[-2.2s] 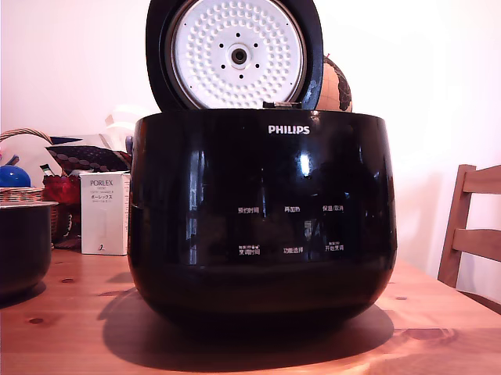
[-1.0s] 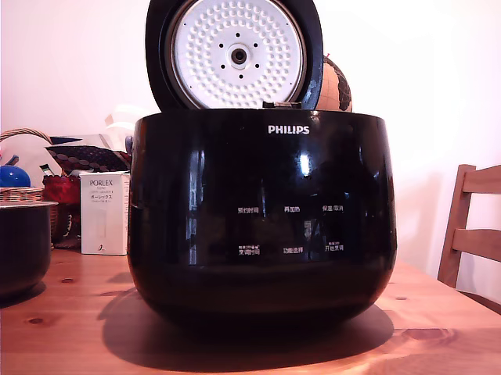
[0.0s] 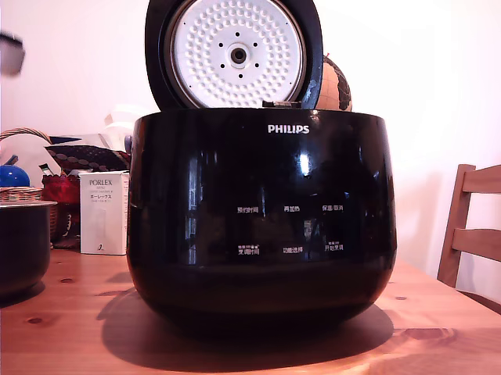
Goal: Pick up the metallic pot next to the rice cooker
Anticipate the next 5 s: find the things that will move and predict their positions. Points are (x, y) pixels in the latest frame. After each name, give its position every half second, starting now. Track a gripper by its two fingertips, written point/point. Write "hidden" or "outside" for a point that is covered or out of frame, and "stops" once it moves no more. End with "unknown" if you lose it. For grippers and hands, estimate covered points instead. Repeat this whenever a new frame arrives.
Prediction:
dark metallic pot: (22, 250) (21, 249) (17, 246) (14, 244) (16, 236) (12, 228) (11, 199) (11, 170) (33, 112) (54, 189) (68, 280)

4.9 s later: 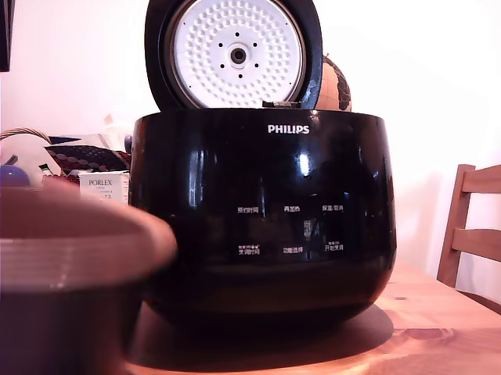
dark metallic pot: (70, 277) (58, 291) (58, 291) (58, 291) (58, 291) (58, 291) (58, 291) (58, 291) (58, 291) (53, 282) (51, 279)
black robot gripper: (4, 70)/(2, 69) (1, 66)/(0, 65) (16, 62)/(11, 59) outside (2, 153)/(0, 151) (1, 178)/(0, 175) (5, 206)/(3, 202) (10, 236)/(7, 231) (13, 244)/(9, 239) outside outside

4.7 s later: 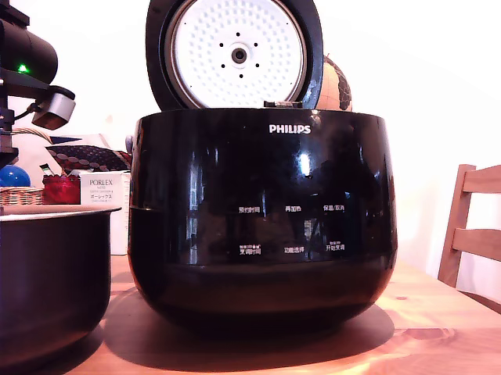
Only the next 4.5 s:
dark metallic pot: (50, 278) (52, 279) (51, 280) (42, 277) (43, 257) (43, 238) (45, 207) (51, 168) (60, 131) (63, 116)

